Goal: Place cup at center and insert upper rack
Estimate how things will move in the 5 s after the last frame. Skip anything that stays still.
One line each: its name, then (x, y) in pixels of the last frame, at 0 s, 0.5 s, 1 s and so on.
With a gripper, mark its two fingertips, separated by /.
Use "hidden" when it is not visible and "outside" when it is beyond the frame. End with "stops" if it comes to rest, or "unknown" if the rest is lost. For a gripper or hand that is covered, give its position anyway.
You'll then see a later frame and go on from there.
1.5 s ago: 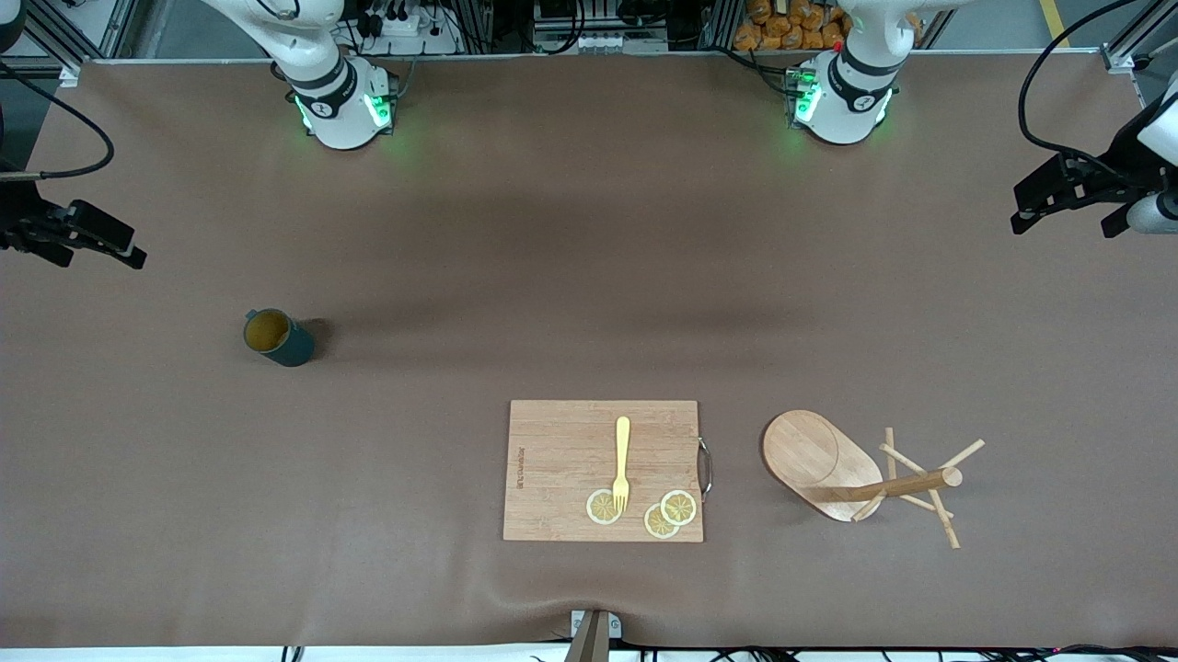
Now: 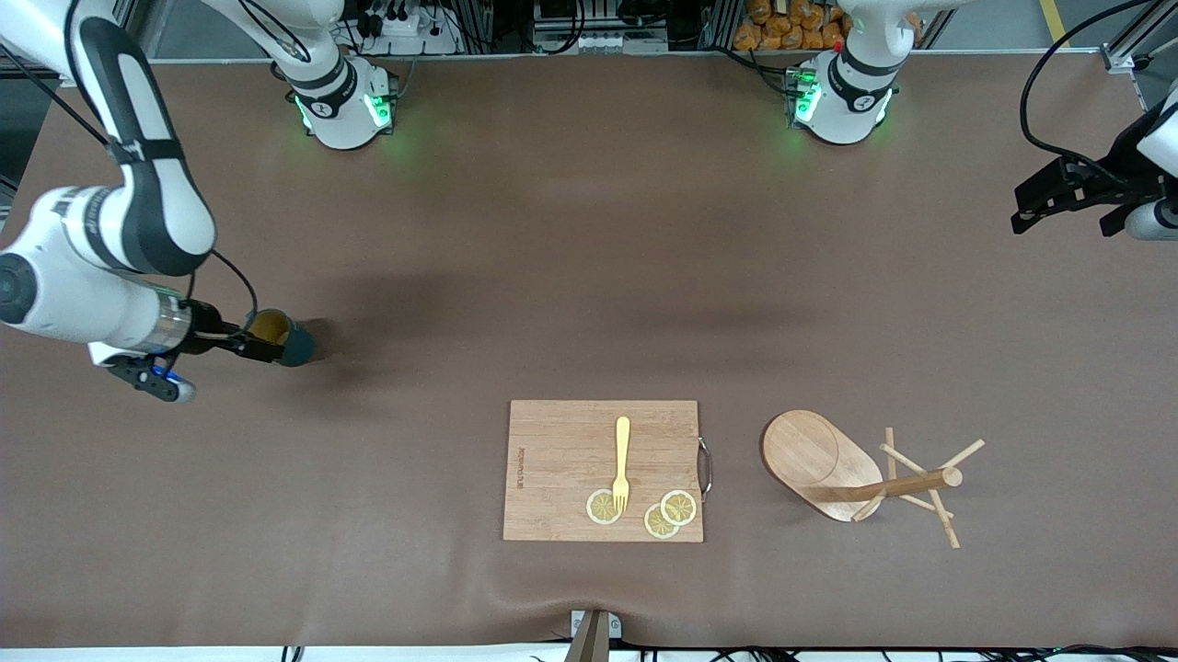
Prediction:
dark teal cup: (278, 336) (277, 338) (275, 339) (292, 337) (356, 321) (478, 271) (572, 235) (625, 237) (662, 234) (678, 226) (683, 223)
robot's left gripper: (1017, 228)/(1099, 230) (1015, 229)/(1097, 230) (1013, 230)/(1094, 232) (1013, 230)/(1094, 231) (1015, 229)/(1096, 231) (1016, 229)/(1097, 231) (1014, 230)/(1095, 231) (1010, 233)/(1090, 235) (996, 246)/(1074, 248) (988, 251)/(1065, 254) (979, 254)/(1056, 259)
robot's right gripper: (235, 331)/(277, 351) (260, 332)/(298, 355) (266, 341)/(288, 355) (278, 347)/(280, 349) (357, 328)/(359, 329) (494, 271)/(497, 272) (603, 205)/(606, 206) (651, 234)/(653, 235) (677, 235)/(680, 236) stops

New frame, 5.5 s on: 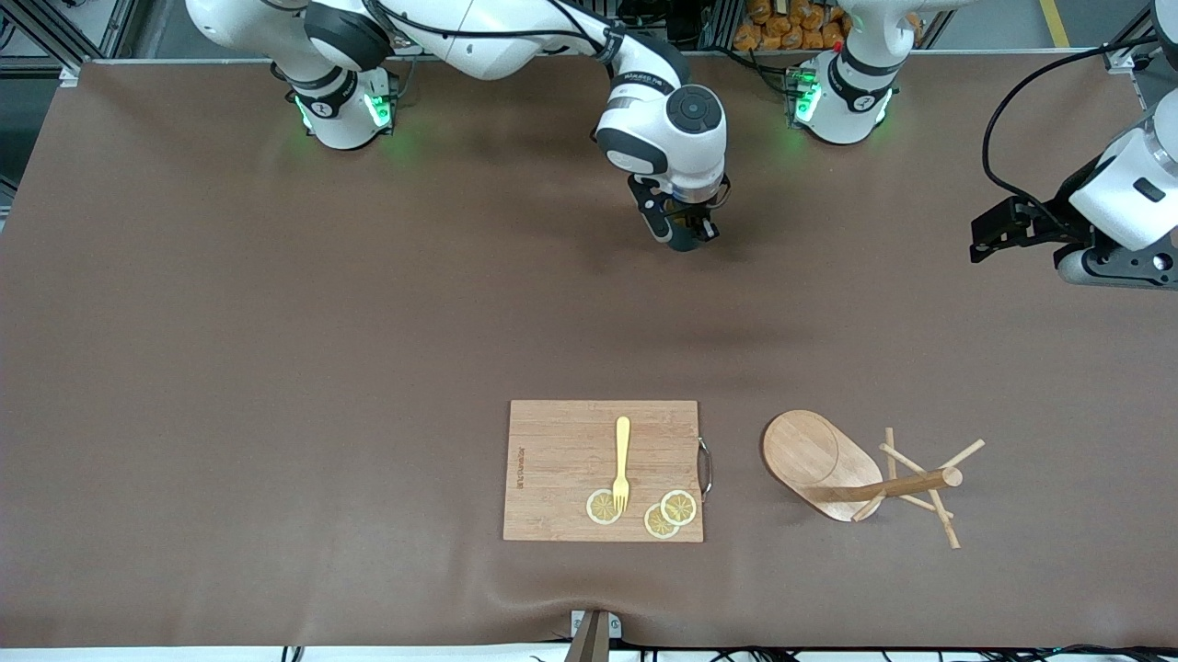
robot's left gripper: (975, 257)/(1052, 262) (951, 253)/(1026, 262) (915, 199)/(992, 199) (785, 144)/(855, 131) (677, 146)/(736, 126) (626, 152)/(678, 129) (610, 159)/(654, 131) (603, 163)/(641, 132) (620, 162)/(649, 128) (630, 166)/(659, 134) (639, 173)/(669, 143)
robot's right gripper: (691, 225)/(696, 233) (683, 224)/(703, 258) (643, 247)/(675, 285) (519, 282)/(559, 319) (375, 312)/(424, 345) (243, 317)/(300, 337) (112, 304)/(178, 312) (65, 297)/(130, 300) (67, 277)/(139, 278) (85, 256)/(162, 251) (91, 259)/(168, 254)

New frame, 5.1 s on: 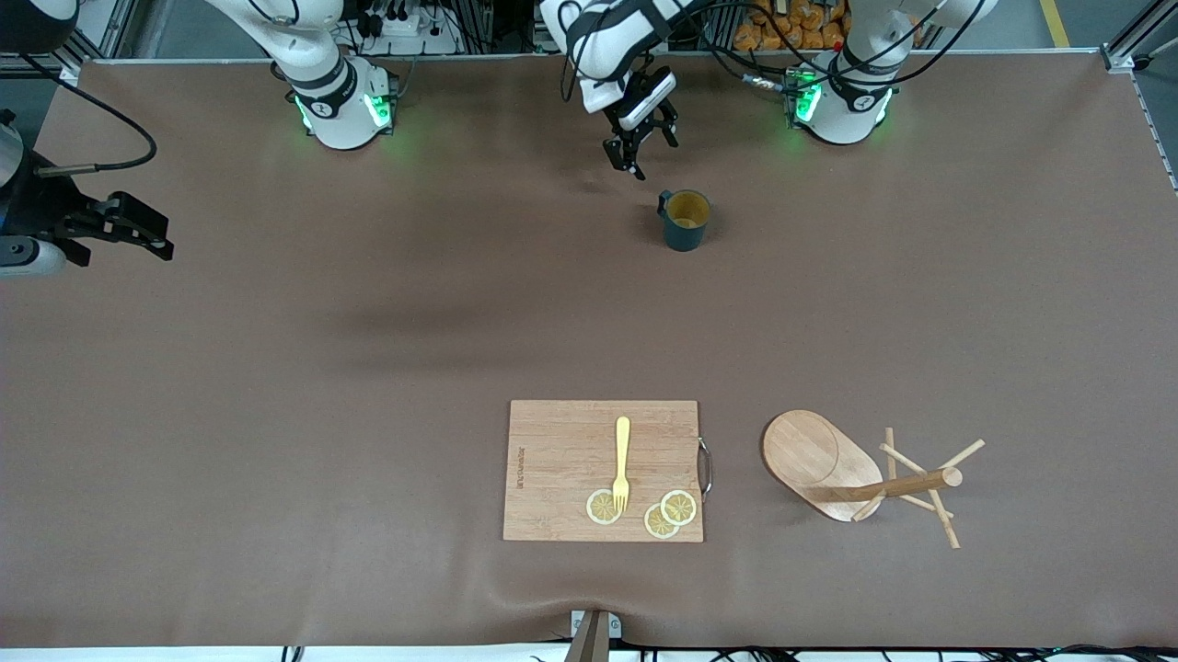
dark teal cup: (685, 219) (685, 219) (685, 219) (685, 219) (684, 220) (684, 221) (683, 222) (665, 230) (643, 240) (653, 257) (687, 280)
robot's left gripper: (642, 176)/(672, 146) (643, 184)/(671, 155) (644, 199)/(669, 175) (651, 208)/(673, 187) (657, 208)/(672, 192) (658, 207)/(669, 196) (658, 209)/(665, 202) (632, 214)/(639, 207) (602, 223)/(609, 215) (617, 231)/(625, 222) (657, 255)/(666, 245)
robot's right gripper: (91, 259)/(168, 254) (90, 259)/(167, 254) (91, 256)/(168, 250) (99, 258)/(176, 251) (103, 258)/(181, 251) (118, 258)/(195, 252) (122, 257)/(199, 251) (125, 255)/(202, 249) (157, 250)/(233, 242) (174, 242)/(250, 235) (192, 231)/(267, 225)

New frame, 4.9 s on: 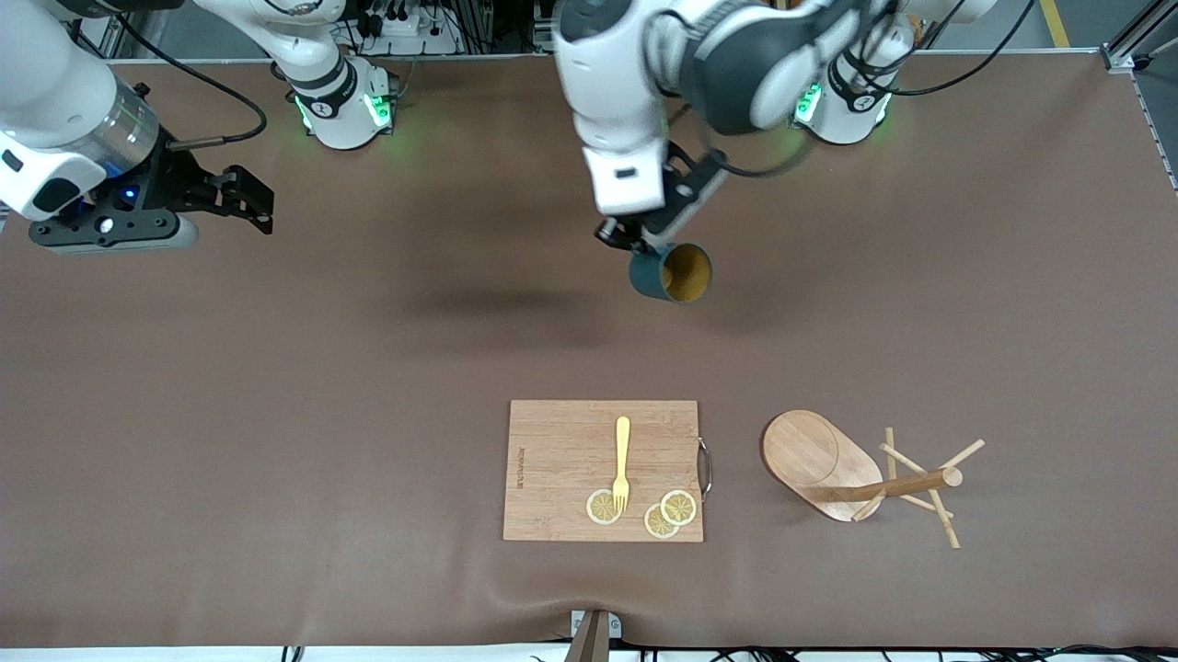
dark teal cup: (670, 272) (743, 304) (811, 333) (857, 374) (875, 412) (876, 435) (872, 445) (879, 457) (883, 461) (883, 453) (883, 451)
robot's left gripper: (640, 247)/(650, 238) (727, 280)/(737, 269) (820, 313)/(826, 301) (886, 360)/(886, 346) (909, 401)/(907, 387) (909, 426)/(906, 413) (904, 436)/(901, 422) (919, 448)/(914, 435) (919, 449)/(915, 437) (920, 458)/(910, 432) (944, 475)/(919, 419)

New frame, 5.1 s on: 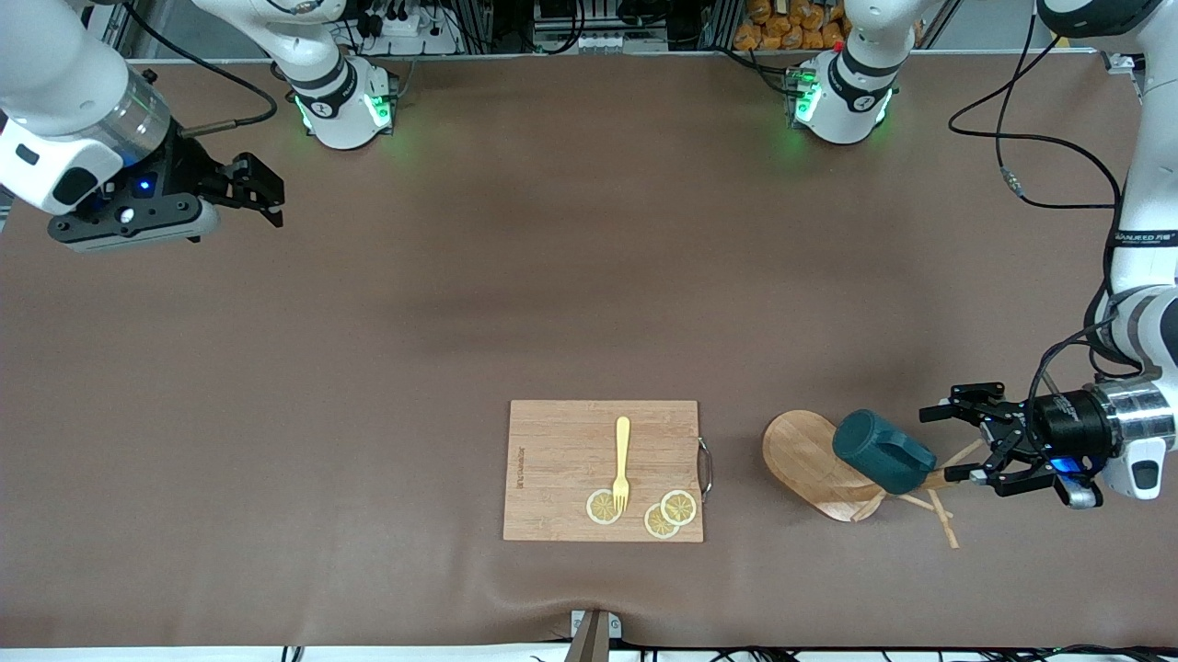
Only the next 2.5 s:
robot's left gripper: (947, 475)/(922, 419) (979, 465)/(954, 411) (986, 417)/(986, 374) (980, 387)/(1014, 359) (1007, 358)/(1072, 345) (1004, 327)/(1087, 319)
robot's right gripper: (201, 235)/(277, 221) (181, 244)/(258, 233) (133, 245)/(207, 240) (129, 239)/(201, 235) stops

